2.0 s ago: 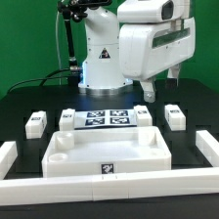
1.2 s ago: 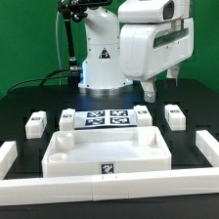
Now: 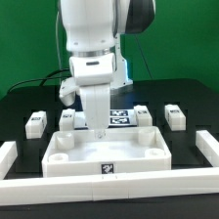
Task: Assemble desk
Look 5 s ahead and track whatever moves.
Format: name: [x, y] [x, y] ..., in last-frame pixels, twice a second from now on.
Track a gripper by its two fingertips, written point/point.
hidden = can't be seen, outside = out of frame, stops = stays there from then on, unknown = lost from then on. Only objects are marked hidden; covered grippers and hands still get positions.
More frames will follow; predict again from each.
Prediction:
white square tabletop: [106, 151] [106, 151] [106, 151] [110, 153] [113, 155] [119, 156] [130, 158] [130, 158] [135, 158] [153, 157] [153, 157]
gripper: [101, 135]/[99, 121] [100, 141]/[99, 127] [105, 139]/[105, 128] [105, 134]/[105, 133] [105, 134]/[105, 133] [118, 138]/[118, 137] [123, 139]/[123, 138] [123, 139]/[123, 138] [130, 138]/[130, 137] [143, 138]/[142, 137] [143, 141]/[141, 134]

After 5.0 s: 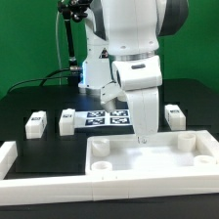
gripper: [143, 141]/[141, 134] [144, 145]/[140, 131] [147, 138]/[146, 124] [170, 116]/[178, 104] [165, 118]/[183, 107] [173, 115]/[205, 108] [172, 113]/[205, 108] [170, 110]/[202, 106] [166, 116]/[198, 112] [165, 117]/[195, 113] [166, 118]/[196, 114]

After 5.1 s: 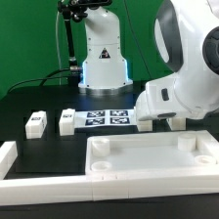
white tagged desk leg: [175, 117] [175, 117] [176, 117] [178, 118] [179, 108] [180, 92] [185, 81] [192, 57] [199, 64] [203, 72] [198, 88]
gripper: [166, 118]/[195, 114] [165, 119]/[194, 116] [167, 121]/[195, 118] [174, 120]/[188, 119] [175, 120]/[187, 119] [175, 93]/[189, 91] [179, 88]/[194, 85] [185, 54]/[201, 50] [184, 60]/[201, 56] [194, 55]/[212, 51] [186, 67]/[204, 64]

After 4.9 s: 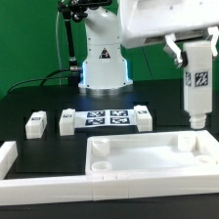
white tagged desk leg: [198, 84] [200, 102] [206, 106] [206, 118] [207, 123] [207, 126] [207, 127] [203, 128] stops
gripper: [190, 59]/[209, 56] [190, 84]/[208, 81] [196, 87]/[215, 84] [195, 100]/[213, 97] [197, 108]/[215, 105] [198, 108]/[216, 105] [197, 108]/[216, 105] [186, 111]/outside [185, 111]/outside [181, 84]/outside [180, 98]/outside

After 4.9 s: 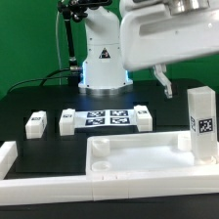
white tagged desk leg: [203, 128] [203, 128] [204, 128] [201, 128] [203, 127] [209, 127] [207, 127] stops
gripper: [178, 94]/outside [184, 109]/outside [193, 108]/[216, 103] [191, 107]/[211, 106] [191, 105]/[204, 106] [208, 102]/[215, 105] [201, 101]/[217, 105] [194, 100]/outside [185, 103]/outside [190, 107]/outside [197, 105]/[217, 104]

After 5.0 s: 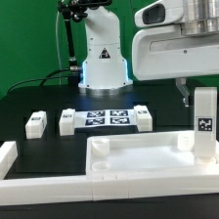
gripper: [197, 105]/[217, 104] [201, 105]/[215, 107] [203, 103]/[217, 108] [193, 104]/outside [189, 103]/outside [193, 106]/outside [201, 104]/outside [202, 102]/outside [206, 102]/[217, 106] [206, 104]/[213, 107] [197, 107]/outside

